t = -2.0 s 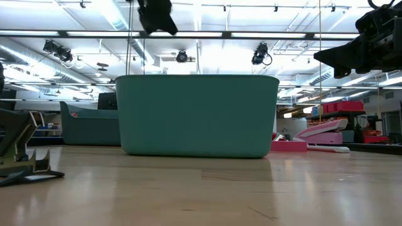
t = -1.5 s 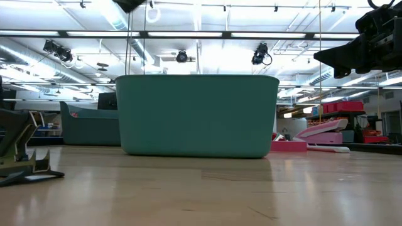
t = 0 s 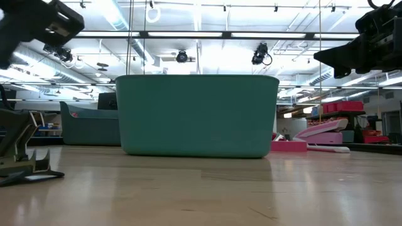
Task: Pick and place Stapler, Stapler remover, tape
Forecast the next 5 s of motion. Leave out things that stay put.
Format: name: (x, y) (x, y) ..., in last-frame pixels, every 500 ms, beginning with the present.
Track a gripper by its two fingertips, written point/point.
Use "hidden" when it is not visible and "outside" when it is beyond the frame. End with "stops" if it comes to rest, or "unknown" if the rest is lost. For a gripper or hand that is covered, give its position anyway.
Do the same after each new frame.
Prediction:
black metal staple remover: (25, 149) (25, 149) (25, 149) (25, 149) (27, 150) (30, 151) (30, 151) (32, 150) (51, 140) (125, 90) (191, 52)
robot's left gripper: outside (63, 60)/(1, 33) (55, 84)/outside (72, 83)/outside (74, 124)/outside (71, 132)/outside (65, 141)/outside (56, 140)/outside (62, 137)/(3, 136) (127, 91)/(92, 82) (199, 45)/(187, 36)

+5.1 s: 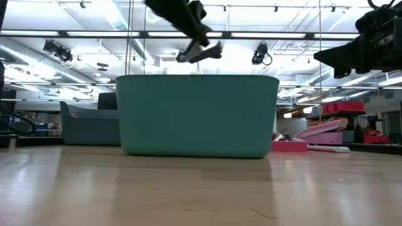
black metal staple remover: (202, 48) (210, 56) (199, 76) hidden hidden hidden hidden hidden hidden hidden hidden
robot's left gripper: (205, 43)/(196, 35) (210, 56)/(208, 51) (198, 75)/(200, 73) (199, 79)/(202, 78) (202, 103)/(205, 102) (201, 108)/(205, 108) (202, 107)/(207, 105) (199, 73)/(201, 67) (175, 54)/(165, 38) (144, 24)/outside (40, 22)/outside

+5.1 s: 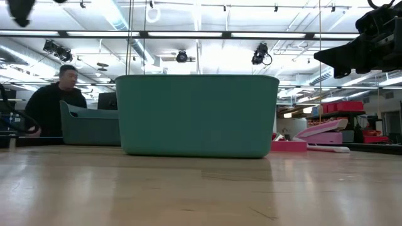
white staple remover: hidden hidden hidden hidden hidden hidden hidden hidden hidden (48, 60) (133, 59)
robot's left gripper: (19, 23)/outside outside outside outside outside outside outside outside outside (16, 66)/outside (129, 58)/(121, 53)

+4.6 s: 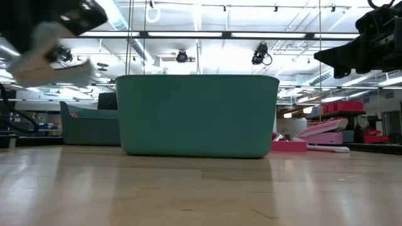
white staple remover: (48, 60) (144, 61) (195, 67) (206, 66) (205, 71) (204, 77) hidden hidden hidden hidden hidden
robot's left gripper: (44, 58)/(27, 51) (147, 60)/(141, 56) (196, 66)/(195, 65) (205, 66)/(205, 65) (205, 71)/(206, 71) (203, 76)/(204, 75) (208, 83)/(208, 82) (208, 83)/(209, 82) (207, 83)/(210, 81) (206, 74)/(206, 69) (204, 69)/(204, 65)

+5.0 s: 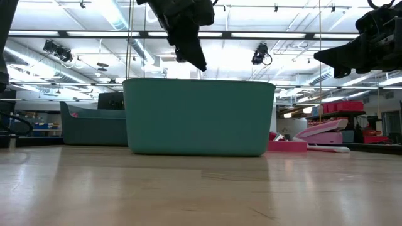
robot's left gripper: (204, 69)/(204, 65) (173, 61)/(170, 55) (140, 32)/(125, 28) (59, 8)/(35, 1) outside outside outside outside outside outside outside

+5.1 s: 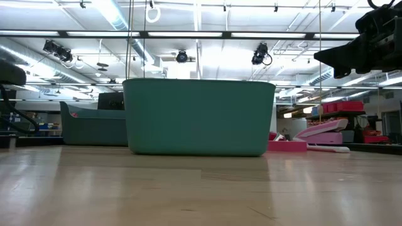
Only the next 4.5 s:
green tape roll: hidden hidden (30, 78) (105, 29) (149, 22) (155, 36) (152, 55) (143, 63) (137, 68) hidden
robot's left gripper: outside outside (86, 83)/(68, 85) (146, 37)/(134, 38) (176, 24)/(170, 24) (173, 39)/(170, 39) (150, 59)/(151, 58) (134, 64)/(137, 65) (127, 78)/(131, 78) (127, 92)/(131, 92)

